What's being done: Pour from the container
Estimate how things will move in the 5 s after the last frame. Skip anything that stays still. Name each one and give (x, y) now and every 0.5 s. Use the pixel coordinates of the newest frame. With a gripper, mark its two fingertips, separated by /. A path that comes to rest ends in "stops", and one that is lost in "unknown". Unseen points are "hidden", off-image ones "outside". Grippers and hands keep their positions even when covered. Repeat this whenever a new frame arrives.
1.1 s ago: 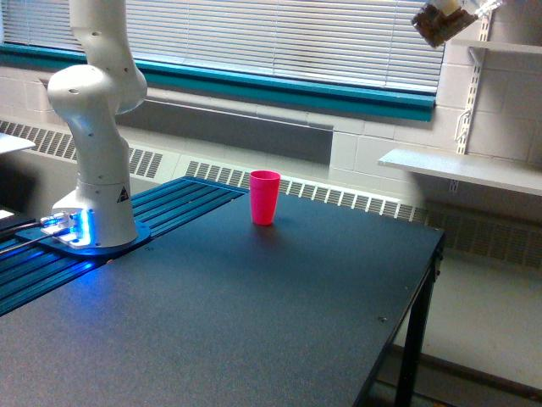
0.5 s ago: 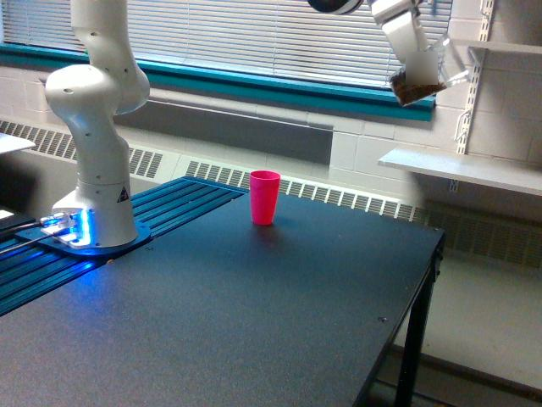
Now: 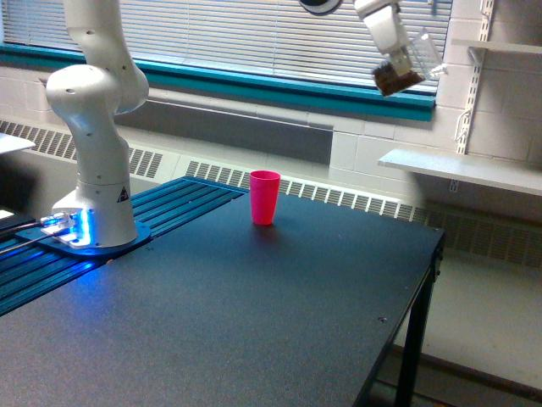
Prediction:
clear plastic cup: (408, 65) (378, 70) (346, 77) (324, 79) (303, 90) (282, 98) (271, 108) (265, 115) (259, 120) (254, 124) (249, 130)
gripper: (409, 73)/(409, 73) (378, 75)/(378, 74) (345, 84)/(346, 83) (322, 85)/(323, 85) (304, 94)/(304, 94) (281, 103)/(282, 103) (269, 114)/(270, 113) (263, 121)/(264, 120) (256, 123)/(258, 123) (249, 128)/(251, 128) (245, 132)/(247, 132)

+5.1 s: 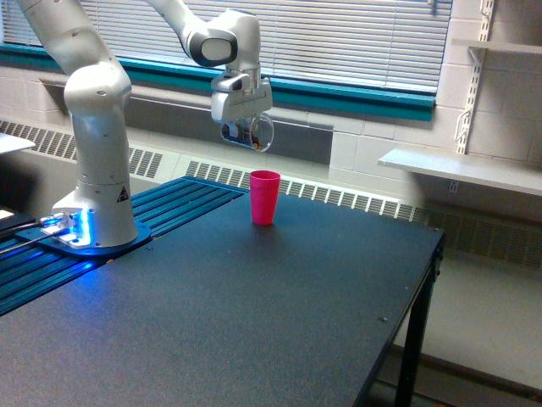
clear plastic cup: (248, 131) (247, 134) (247, 137) (246, 138) (245, 139) (244, 140) (244, 141) (243, 143) (243, 144) (244, 146) (246, 148)
gripper: (244, 133)/(246, 133) (242, 137)/(244, 136) (242, 140)/(244, 139) (242, 141)/(244, 140) (241, 142)/(243, 141) (240, 142)/(242, 141) (240, 142)/(242, 142) (239, 144)/(241, 143) (238, 145)/(241, 145) stops

